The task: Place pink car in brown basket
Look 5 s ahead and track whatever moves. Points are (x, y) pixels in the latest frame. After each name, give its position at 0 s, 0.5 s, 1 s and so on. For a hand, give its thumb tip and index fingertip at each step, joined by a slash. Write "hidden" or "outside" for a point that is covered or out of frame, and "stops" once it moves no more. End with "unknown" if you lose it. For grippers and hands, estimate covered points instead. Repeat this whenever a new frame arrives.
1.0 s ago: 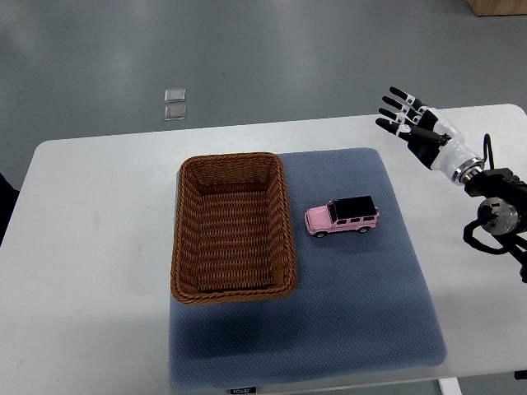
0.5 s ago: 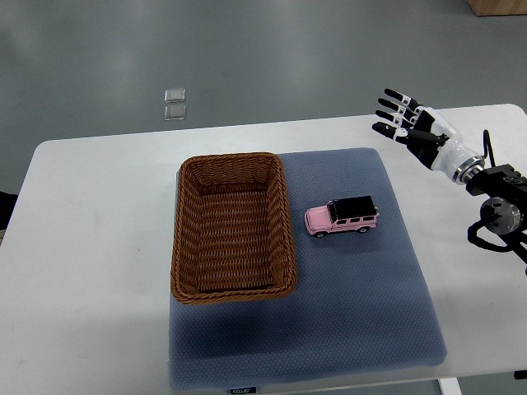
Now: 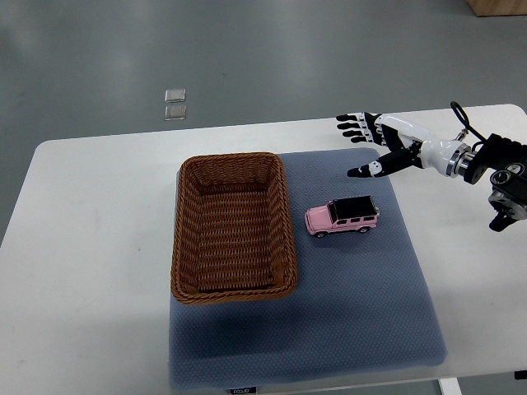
pink toy car: (342, 216) (342, 216) (342, 216) (342, 218) (342, 195) (296, 154) (268, 185) (241, 216) (229, 229) stops
black and white robot hand: (348, 173)/(338, 126) (362, 211)/(327, 165) (360, 227)/(320, 185) (359, 233)/(324, 205) (356, 209)/(325, 181) (313, 167)/(281, 138) (291, 184)/(252, 151) (269, 201)/(223, 163) (262, 152)/(237, 95) (348, 110)/(366, 72) (372, 115)/(398, 87)

